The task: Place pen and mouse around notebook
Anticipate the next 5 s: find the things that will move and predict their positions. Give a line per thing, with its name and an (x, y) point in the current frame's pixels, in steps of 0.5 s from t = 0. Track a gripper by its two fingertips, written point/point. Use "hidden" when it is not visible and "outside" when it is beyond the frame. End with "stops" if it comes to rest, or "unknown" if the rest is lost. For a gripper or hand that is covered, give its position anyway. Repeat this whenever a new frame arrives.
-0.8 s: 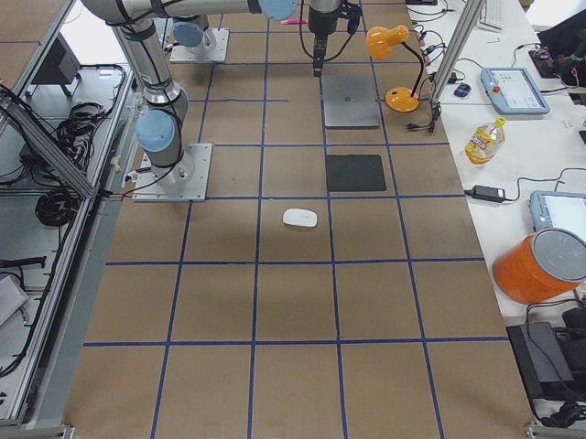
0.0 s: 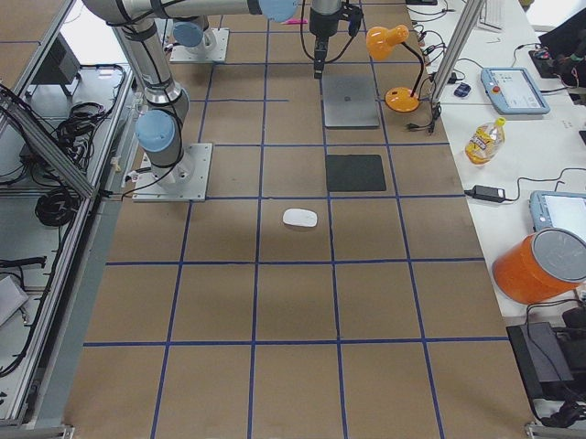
white computer mouse: (300, 218) (300, 218) (300, 218) (300, 218) (300, 218) (304, 215) (307, 213) (311, 211) (339, 184) (354, 171) (355, 170)
right gripper: (318, 79)/(318, 71) (321, 119)/(321, 111) (324, 159)/(324, 150) (319, 193)/(319, 183) (307, 221)/(307, 210) (307, 223)/(307, 211) (309, 221)/(309, 209) (310, 220)/(310, 207) (340, 193)/(340, 180) (355, 176)/(355, 165) (356, 171)/(356, 160)
left gripper: outside outside outside outside (294, 23)/(294, 17) (293, 22)/(293, 18) (293, 22)/(293, 18) (292, 21)/(292, 18) (295, 19)/(295, 16) (296, 30)/(298, 27) (297, 52)/(300, 50)

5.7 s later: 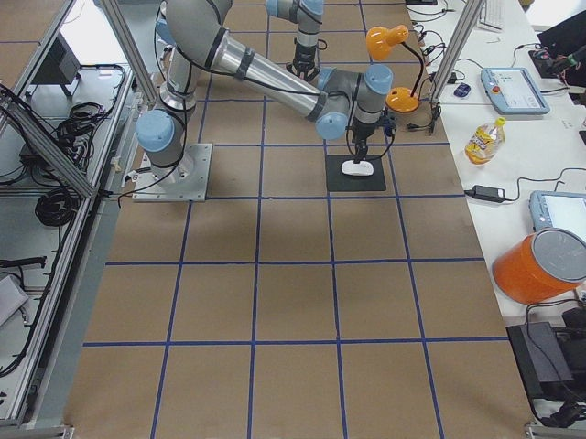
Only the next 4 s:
right gripper: (357, 164)/(357, 154) (340, 130)/(340, 121) (324, 97)/(324, 89) (311, 72)/(311, 66) stops
left gripper: (299, 83)/(304, 83) (295, 88)/(305, 89) (291, 93)/(305, 94) (288, 96)/(306, 98) outside outside outside outside outside

